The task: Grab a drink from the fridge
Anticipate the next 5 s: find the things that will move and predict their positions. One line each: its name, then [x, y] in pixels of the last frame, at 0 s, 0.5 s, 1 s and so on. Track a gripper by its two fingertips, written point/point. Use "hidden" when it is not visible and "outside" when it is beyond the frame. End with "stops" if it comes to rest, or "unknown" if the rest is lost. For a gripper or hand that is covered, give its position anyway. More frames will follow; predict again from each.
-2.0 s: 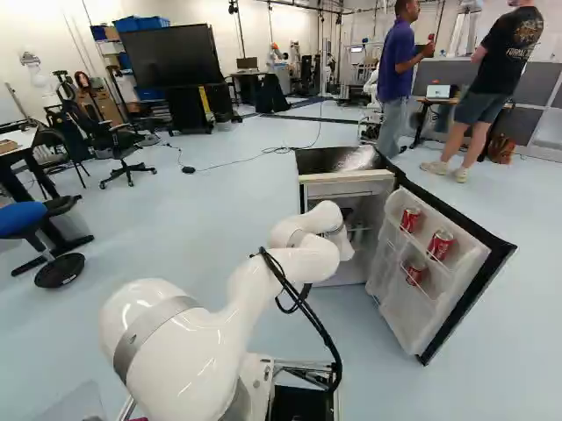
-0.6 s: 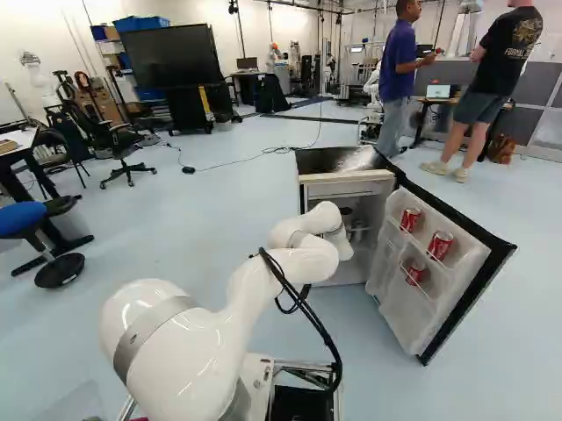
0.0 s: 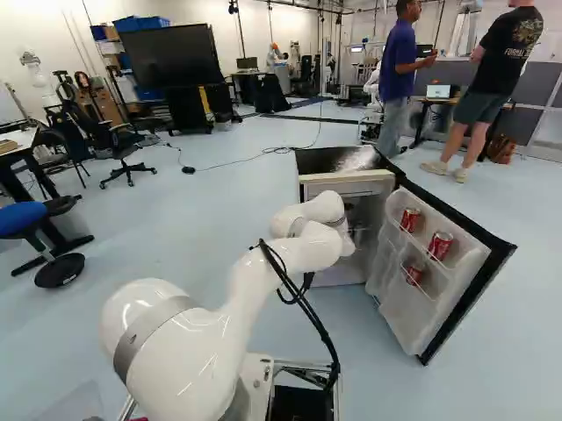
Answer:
robot gripper: [328, 229]/[342, 229] [328, 229]/[342, 229] [328, 230]/[342, 230] [328, 231]/[342, 231] [328, 231]/[342, 231] [328, 231]/[342, 231] [327, 232]/[342, 232] [326, 230]/[341, 230] [325, 226]/[341, 226] [324, 222]/[340, 222] [323, 215]/[339, 215]

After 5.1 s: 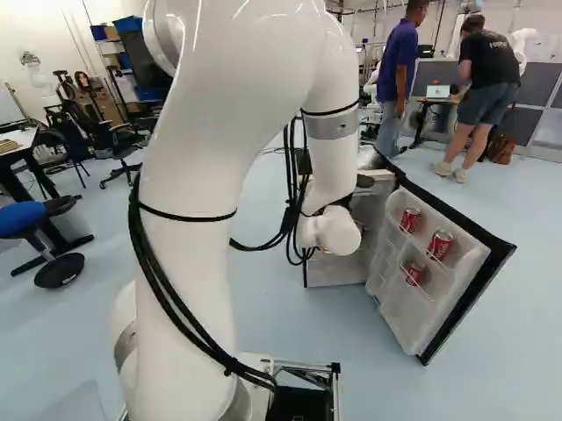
robot gripper: [323, 214]/[339, 214] [322, 207]/[338, 207] [321, 200]/[338, 200] [323, 190]/[339, 190] [324, 182]/[340, 182] [324, 176]/[340, 176] [322, 170]/[337, 170] [321, 165]/[335, 165] [319, 161]/[333, 161] [318, 159]/[335, 160] [314, 159]/[341, 160]

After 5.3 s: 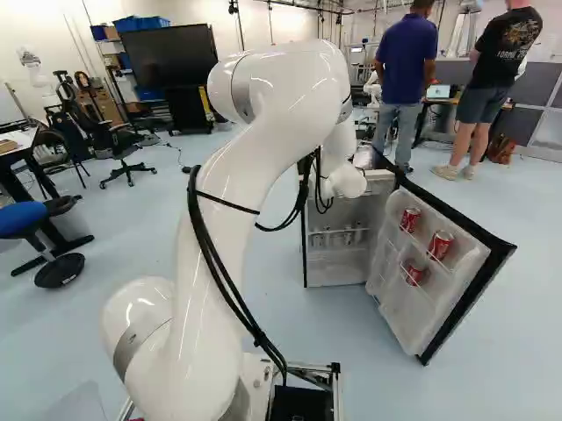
robot gripper: [313, 159]/[344, 160] [316, 157]/[354, 160] [328, 156]/[369, 158] [345, 153]/[386, 156] [364, 151]/[407, 156] [384, 148]/[429, 155] [407, 147]/[457, 158] [432, 155]/[485, 172] [450, 175]/[504, 195] [458, 184]/[510, 203] [458, 199]/[506, 218]

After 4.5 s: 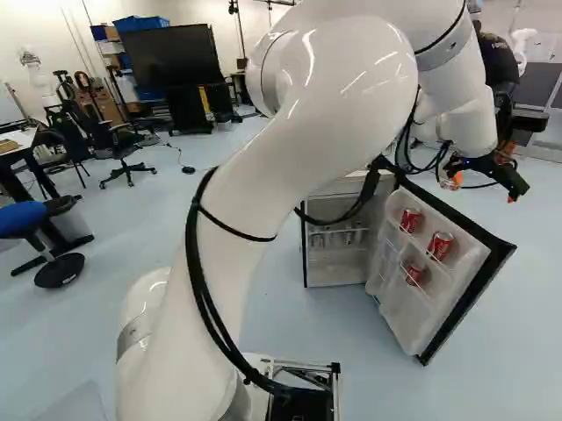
black mini fridge door: [432, 268] [432, 268] [432, 268] [432, 268] [425, 269] [421, 270] [415, 270] [401, 270] [387, 269] [375, 267] [364, 261]
robot gripper: [458, 184]/[510, 203] [458, 199]/[506, 218] [458, 203]/[504, 221] [456, 209]/[502, 227] [454, 212]/[501, 231] [449, 212]/[495, 231] [441, 211]/[487, 230] [429, 212]/[474, 229] [417, 212]/[461, 228] [404, 211]/[446, 226] [388, 210]/[430, 224]

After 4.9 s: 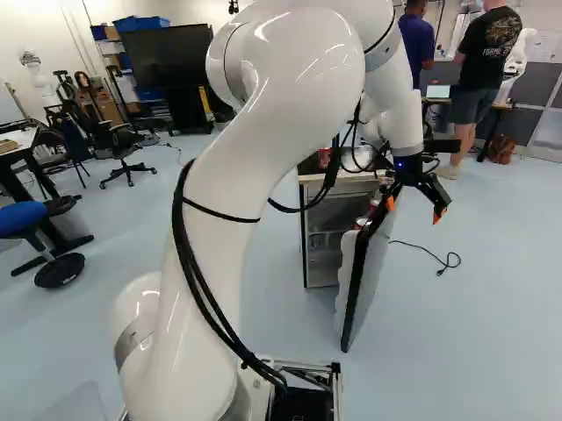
black mini fridge door: [365, 262] [361, 258] [357, 254] [354, 250] [353, 248] stops
robot gripper: [391, 210]/[433, 225] [378, 210]/[417, 220] [366, 208]/[405, 216] [355, 204]/[393, 210] [348, 202]/[383, 208] [346, 203]/[382, 209] [344, 202]/[379, 209] [341, 199]/[378, 208] [341, 196]/[380, 206] [342, 196]/[381, 208] [341, 202]/[381, 216]

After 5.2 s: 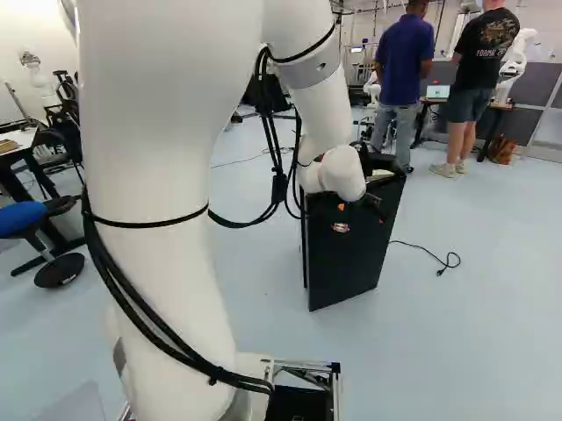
robot gripper: [341, 205]/[381, 220] [329, 203]/[368, 216] [322, 202]/[361, 214] [317, 201]/[355, 213] [312, 199]/[350, 212] [311, 197]/[349, 209] [312, 195]/[349, 206] [313, 193]/[349, 203] [313, 190]/[349, 200] [312, 192]/[348, 203] [311, 196]/[348, 208]

